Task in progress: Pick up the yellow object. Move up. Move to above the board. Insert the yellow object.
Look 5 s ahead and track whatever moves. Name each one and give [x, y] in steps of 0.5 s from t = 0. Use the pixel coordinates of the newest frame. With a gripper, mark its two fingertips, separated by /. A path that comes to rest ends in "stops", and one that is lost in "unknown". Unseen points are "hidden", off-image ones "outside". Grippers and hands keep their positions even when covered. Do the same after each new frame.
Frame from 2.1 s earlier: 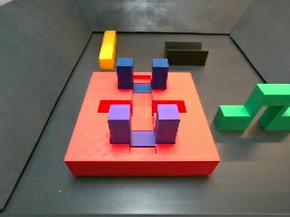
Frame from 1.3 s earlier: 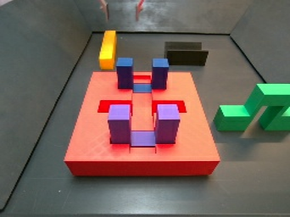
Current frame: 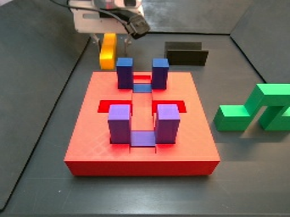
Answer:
yellow bar: [108, 49] [109, 49] [109, 50] [108, 49] [107, 44] [104, 22] [100, 1] hidden hidden hidden hidden
gripper: [125, 53]/[100, 52] [116, 49]/[105, 49] [115, 49]/[104, 49] [113, 49]/[103, 49] [115, 48]/[104, 48] [114, 30]/[102, 30] outside outside outside outside outside

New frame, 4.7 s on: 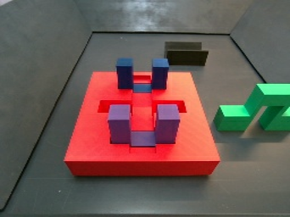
yellow bar: hidden hidden [125, 0] [143, 31] [155, 59] [151, 75] [141, 79] [140, 84] [146, 93] [145, 100] [143, 107]
gripper: outside outside outside [150, 27]/[125, 27] [161, 59]/[140, 58] [159, 71]/[138, 71] [147, 72]/[128, 72] [148, 76]/[128, 75] [154, 88]/[135, 87] [153, 97]/[135, 97] [149, 97]/[131, 96]

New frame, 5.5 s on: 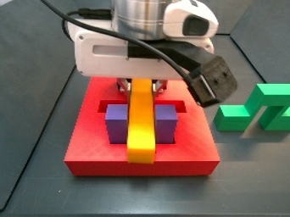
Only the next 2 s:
yellow bar: [141, 113] [144, 115] [146, 114] [146, 110] [146, 104]
gripper: [150, 103]/[131, 103] [152, 105]/[134, 105] [152, 105]/[134, 104] [153, 100]/[134, 100] [152, 96]/[134, 95]

